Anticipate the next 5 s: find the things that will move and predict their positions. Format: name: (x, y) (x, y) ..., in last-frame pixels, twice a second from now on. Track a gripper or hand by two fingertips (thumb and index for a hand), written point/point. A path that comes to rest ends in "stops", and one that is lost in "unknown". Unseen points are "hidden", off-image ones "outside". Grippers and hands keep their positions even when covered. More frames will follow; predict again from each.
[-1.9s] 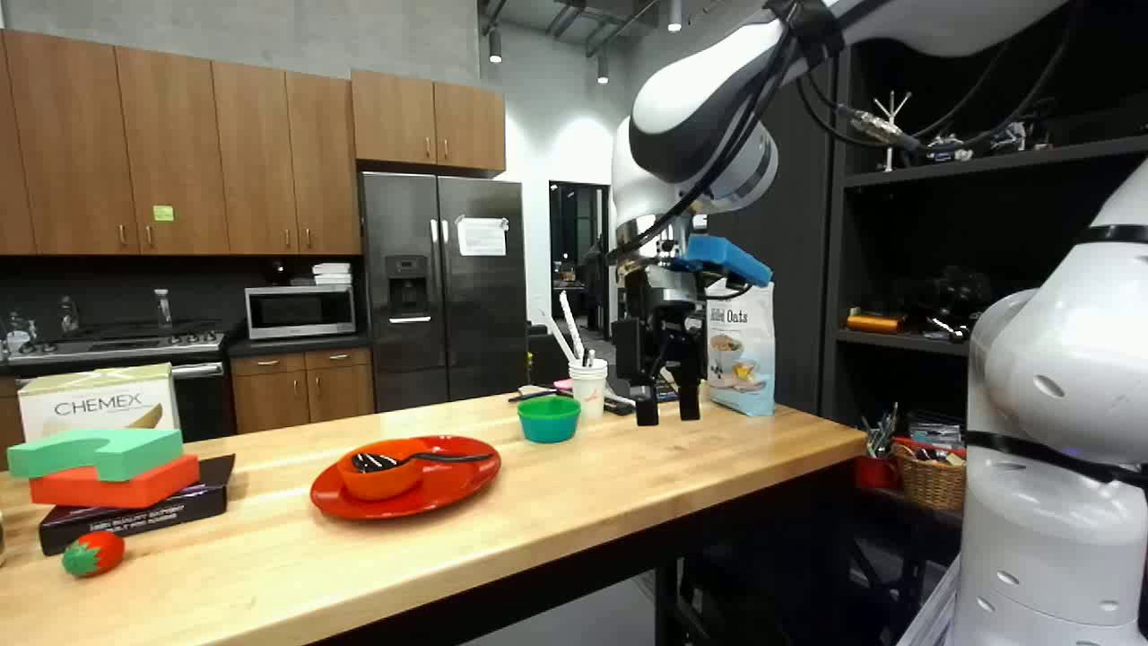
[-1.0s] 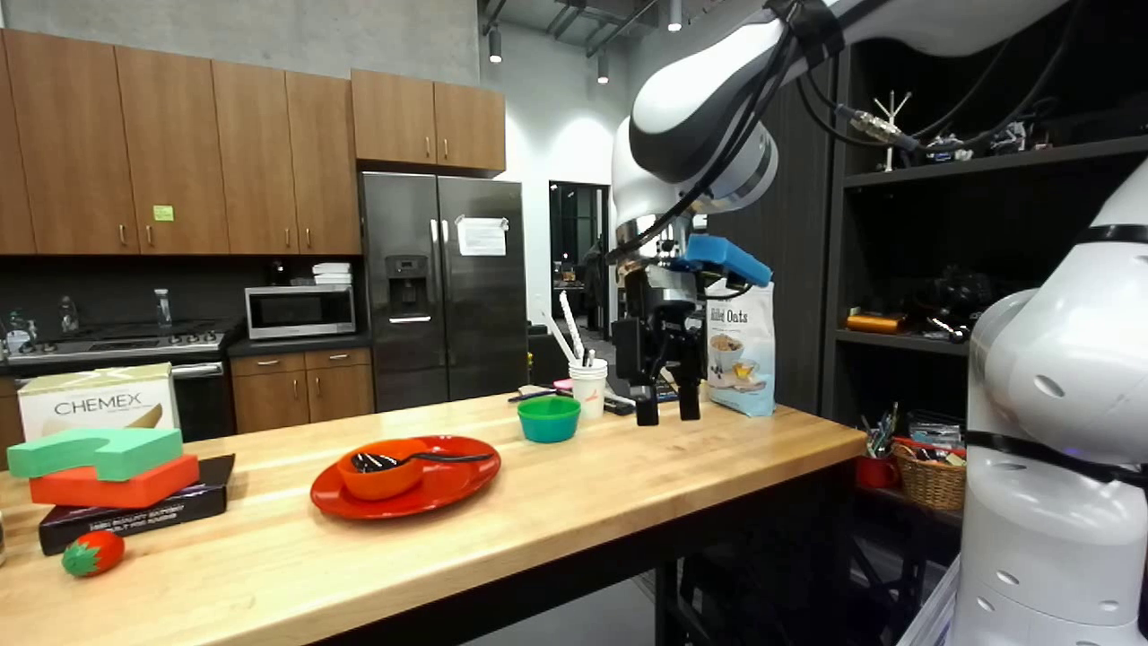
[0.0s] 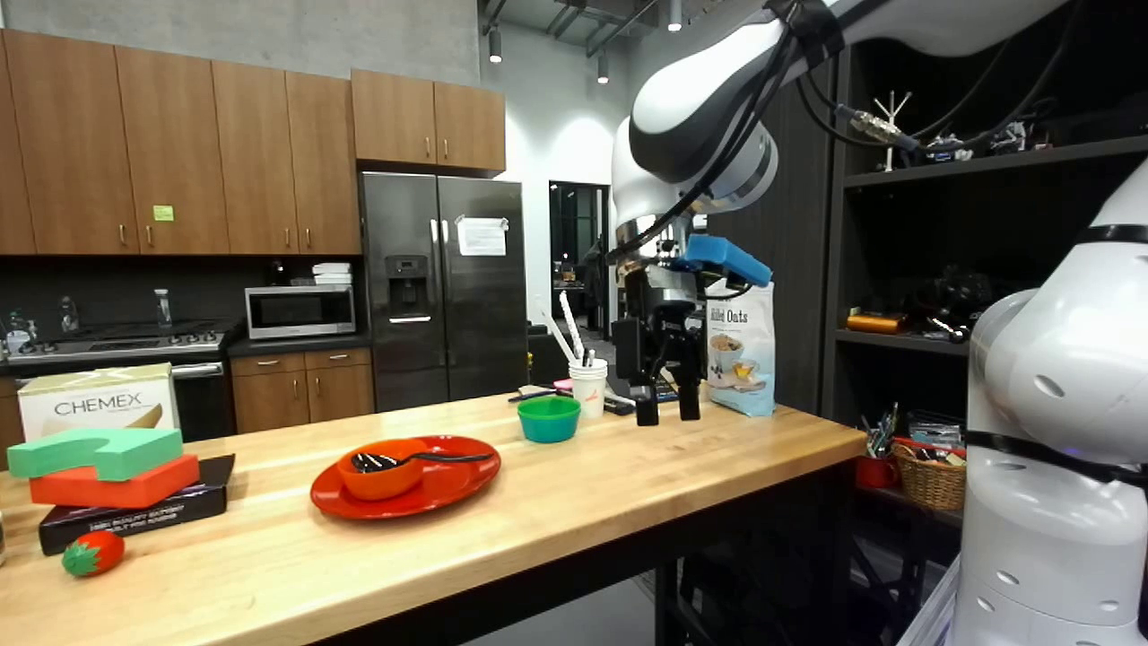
human hand on the left: outside outside outside outside outside outside outside outside (29, 436)/(25, 454) (371, 404)/(369, 417) (524, 382)/(520, 393)
gripper: (688, 425)/(649, 431) (688, 425)/(649, 431) (688, 425)/(649, 431) (688, 425)/(649, 431) (688, 425)/(649, 431) (688, 425)/(649, 431) (688, 425)/(649, 431) (682, 423)/(644, 429) (636, 407)/(609, 420) (586, 403)/(567, 416) (551, 400)/(536, 412)

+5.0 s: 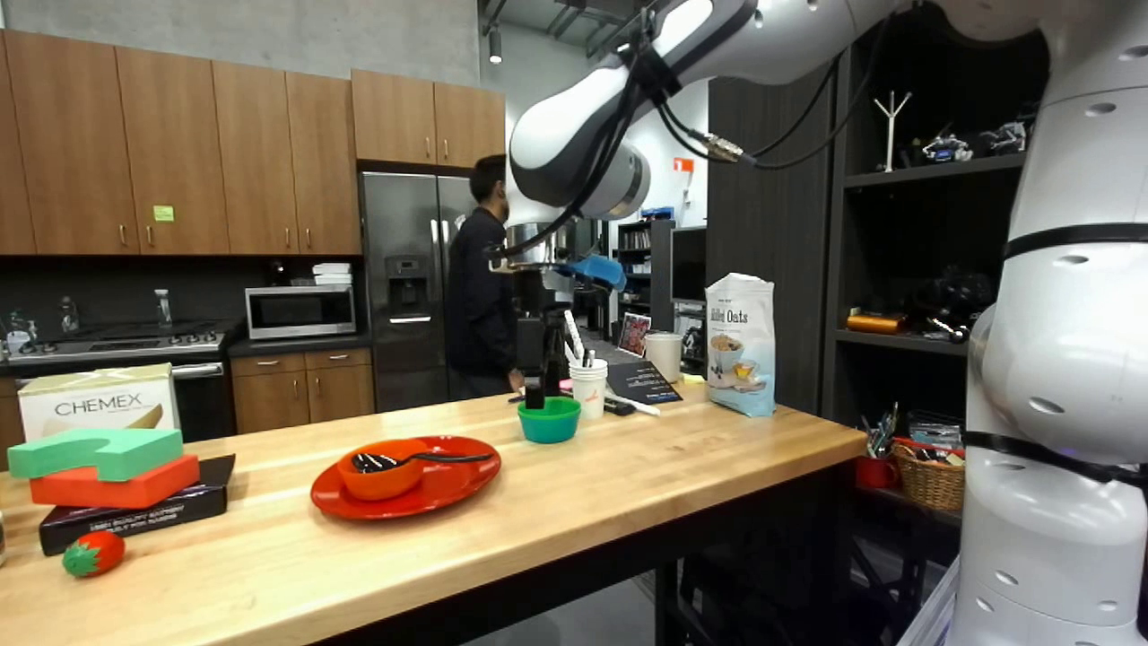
gripper: (551, 400)/(536, 412) (526, 400)/(512, 411) (514, 389)/(500, 402) (499, 394)/(481, 407) (485, 393)/(466, 407) (507, 406)/(489, 421) (508, 406)/(491, 421) (498, 411)/(488, 429) (461, 425)/(452, 444) (470, 421)/(464, 441) (473, 405)/(466, 421)

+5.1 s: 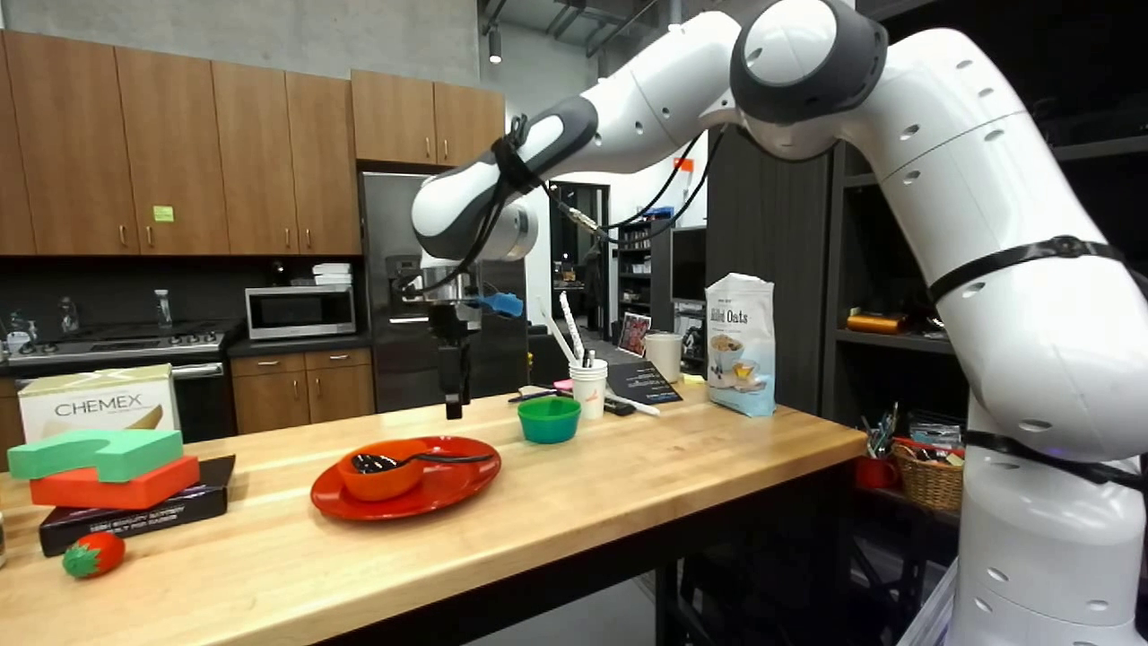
gripper: (464, 407)/(457, 420) (440, 408)/(432, 415) (440, 419)/(432, 424) (436, 425)/(423, 431) (434, 427)/(416, 434) (434, 428)/(415, 434) (434, 427)/(415, 434) (437, 435)/(418, 442) (459, 442)/(437, 456) (470, 438)/(454, 461) (476, 440)/(461, 467)

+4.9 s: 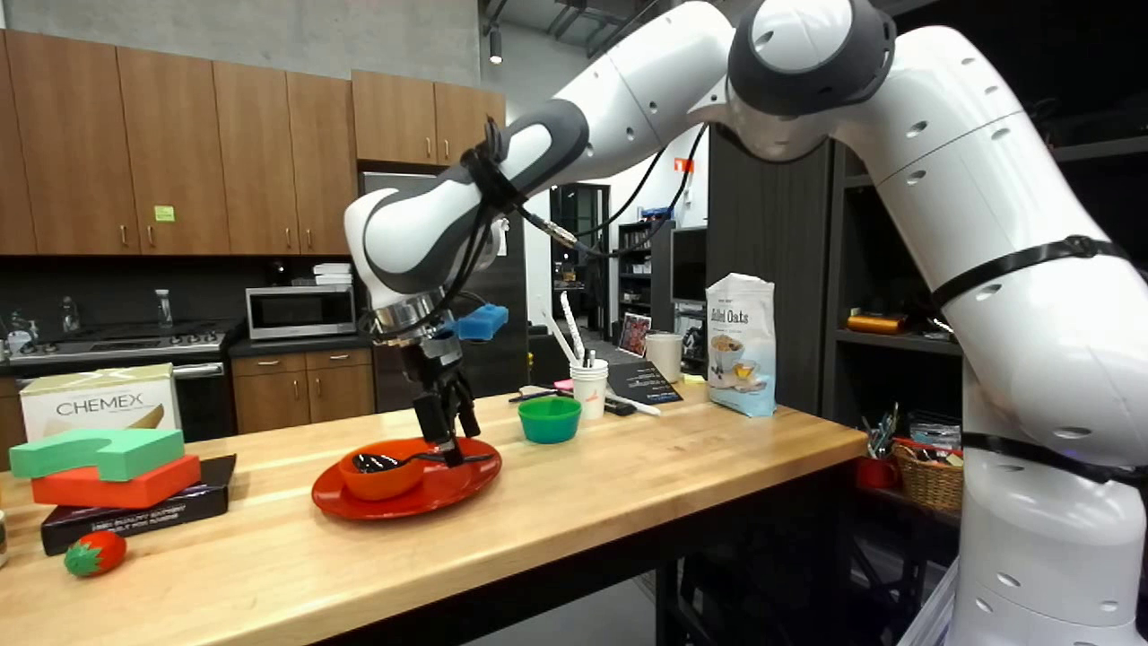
black slotted spoon: (413, 459) (413, 459) (411, 460) (408, 461) (407, 459) (414, 452) (420, 442) (419, 427) (421, 419) (430, 416) (431, 411)
gripper: (474, 438)/(459, 465) (482, 445)/(467, 473) (485, 446)/(469, 475) (484, 457)/(472, 476) (480, 468)/(475, 475) (479, 465)/(474, 472) (495, 441)/(491, 450) (488, 419)/(486, 429) (498, 397)/(498, 408) stops

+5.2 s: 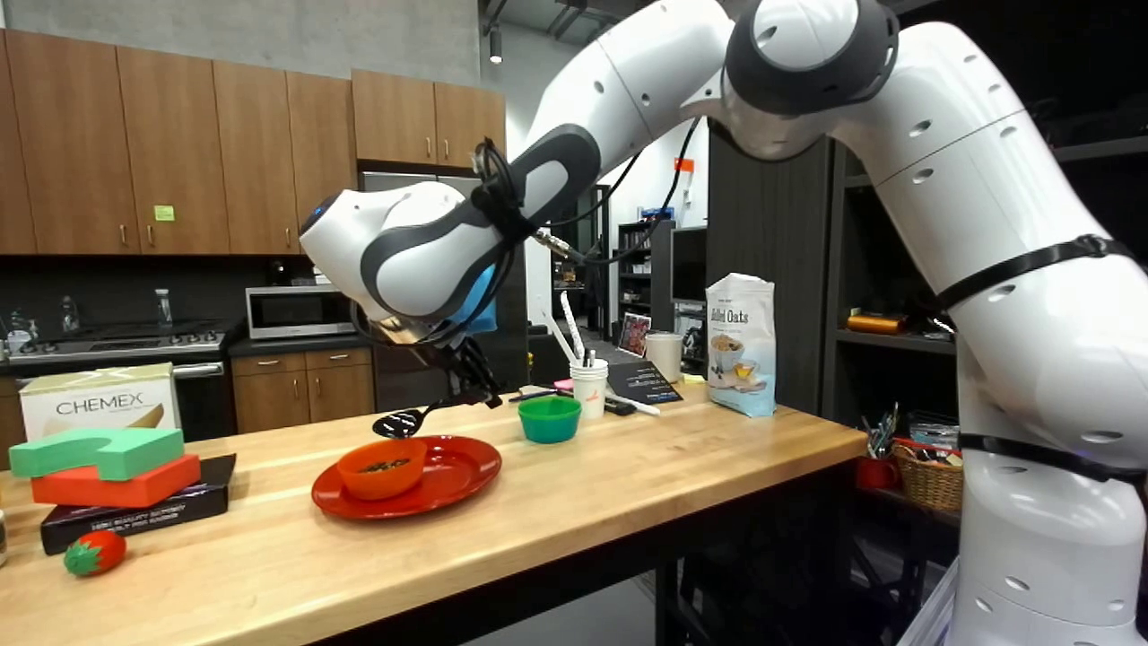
black slotted spoon: (429, 409) (444, 396) (436, 410) (433, 413) (433, 411) (429, 418) (429, 428) (425, 438) (420, 447) stops
gripper: (497, 394)/(497, 405) (511, 367)/(512, 377) (498, 383)/(500, 394) (501, 376)/(503, 386) (496, 380)/(498, 391) (495, 388)/(496, 399) (495, 402)/(496, 413) (491, 408)/(493, 418) (485, 425)/(486, 433) (495, 442)/(494, 448) (493, 439)/(490, 444)

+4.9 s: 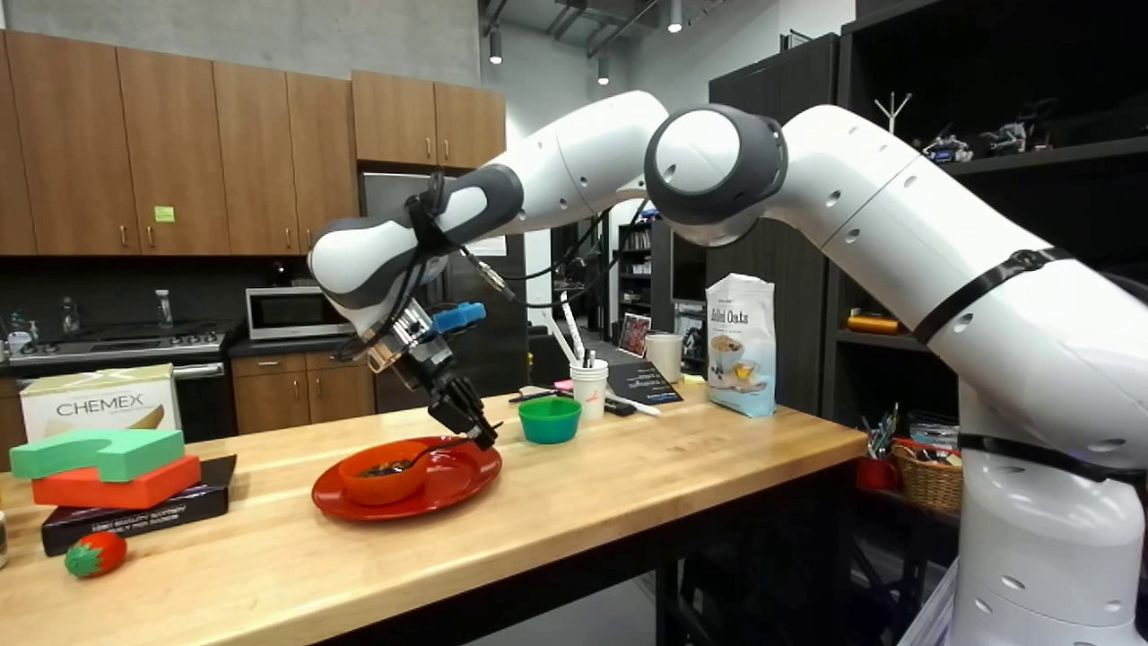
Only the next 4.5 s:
black slotted spoon: (422, 454) (411, 435) (409, 415) (409, 415) (410, 415) (413, 420) (414, 424) (419, 422) (432, 413) (427, 413)
gripper: (494, 441)/(491, 447) (485, 421)/(481, 427) (484, 403)/(480, 409) (484, 398)/(479, 404) (485, 404)/(480, 410) (488, 409)/(483, 415) (490, 411)/(484, 417) (492, 406)/(488, 414) (502, 391)/(500, 400) (496, 384)/(496, 394)

